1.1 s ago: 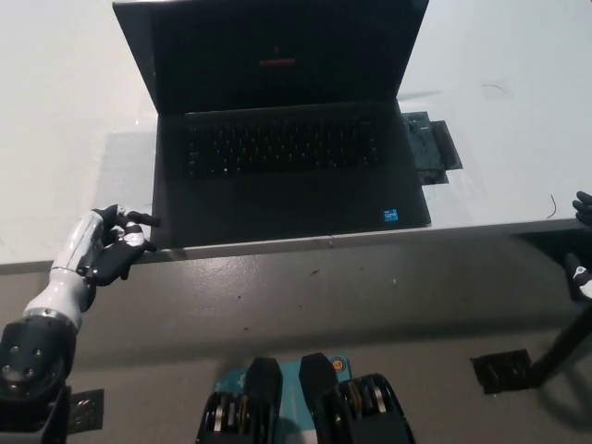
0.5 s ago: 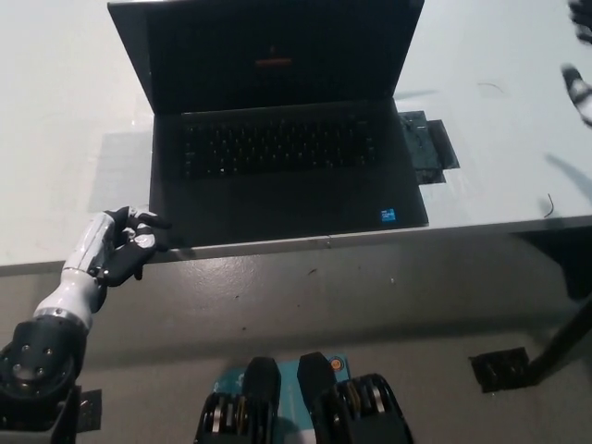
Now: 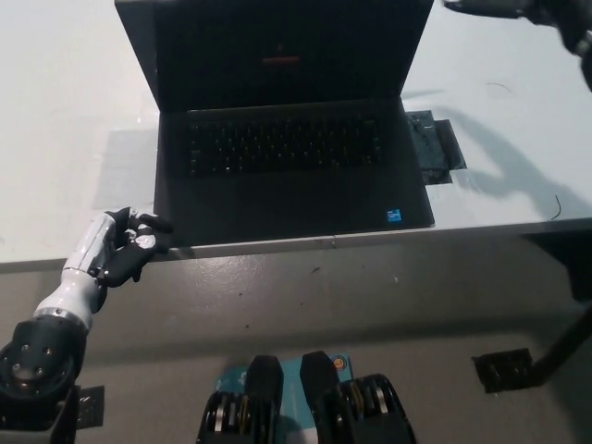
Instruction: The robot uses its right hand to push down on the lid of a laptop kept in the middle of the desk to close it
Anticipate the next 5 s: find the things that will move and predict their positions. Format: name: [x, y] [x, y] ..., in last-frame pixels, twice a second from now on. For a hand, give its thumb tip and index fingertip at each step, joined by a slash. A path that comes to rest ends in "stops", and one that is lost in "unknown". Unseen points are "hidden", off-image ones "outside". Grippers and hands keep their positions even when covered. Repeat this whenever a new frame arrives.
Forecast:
gray laptop lid: [274, 53] [274, 53] [274, 53] [274, 53] [274, 53] [274, 53] [274, 53] [273, 68] [276, 101] [279, 133] [283, 166]
right robot hand: [435, 0]/[440, 0] [378, 22]/[371, 0] [364, 31]/[352, 0] [357, 22]/[346, 0] [343, 4]/[339, 0] [357, 10]/[345, 0] [359, 16]/[345, 0] [364, 53]/[349, 9] [378, 111]/[364, 42] [377, 167]/[369, 105] [354, 241]/[350, 186]

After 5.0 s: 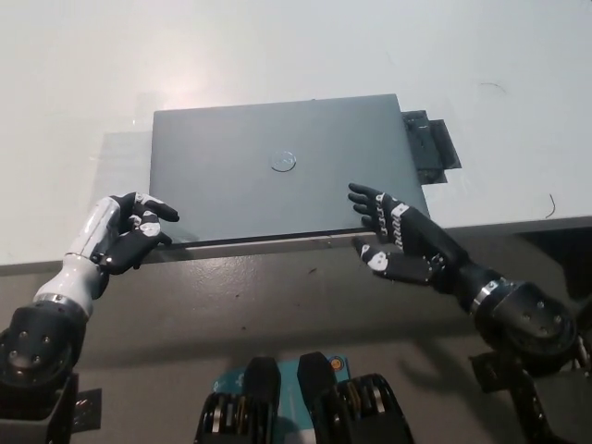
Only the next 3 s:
left robot hand: [170, 242]/[178, 219] [169, 243]/[177, 220] [166, 247]/[174, 223] [160, 250]/[167, 226] [155, 250]/[162, 223] stops
right robot hand: [354, 241]/[350, 186] [352, 256]/[349, 203] [390, 228]/[386, 166] [487, 248]/[490, 179] [567, 292]/[575, 229] [580, 297]/[590, 236] [581, 296]/[590, 236]

